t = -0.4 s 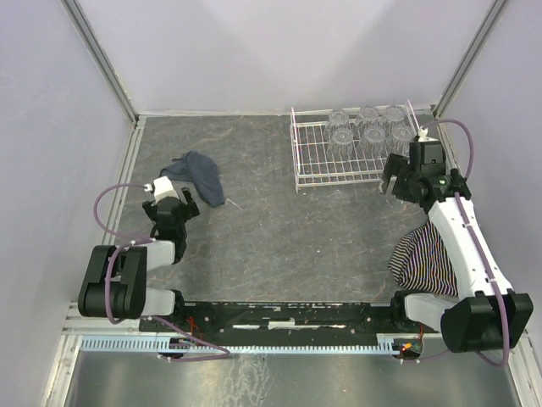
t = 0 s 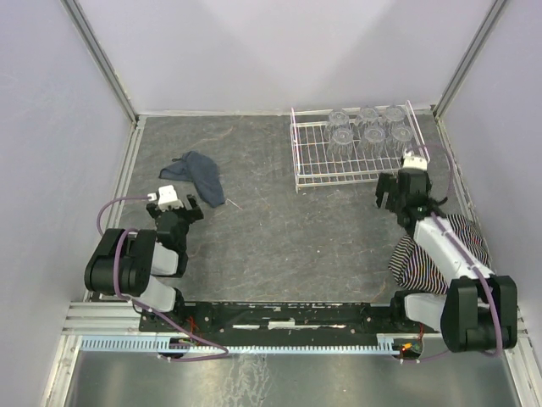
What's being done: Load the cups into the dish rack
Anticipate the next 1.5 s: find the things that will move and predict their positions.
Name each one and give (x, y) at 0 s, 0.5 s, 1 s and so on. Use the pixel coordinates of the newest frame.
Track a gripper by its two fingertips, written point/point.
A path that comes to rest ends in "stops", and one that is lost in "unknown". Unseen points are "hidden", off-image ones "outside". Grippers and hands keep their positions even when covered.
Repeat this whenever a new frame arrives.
robot's right gripper: (380, 198)/(410, 203) (374, 200)/(402, 201) (371, 196)/(399, 197) (371, 196)/(399, 197)

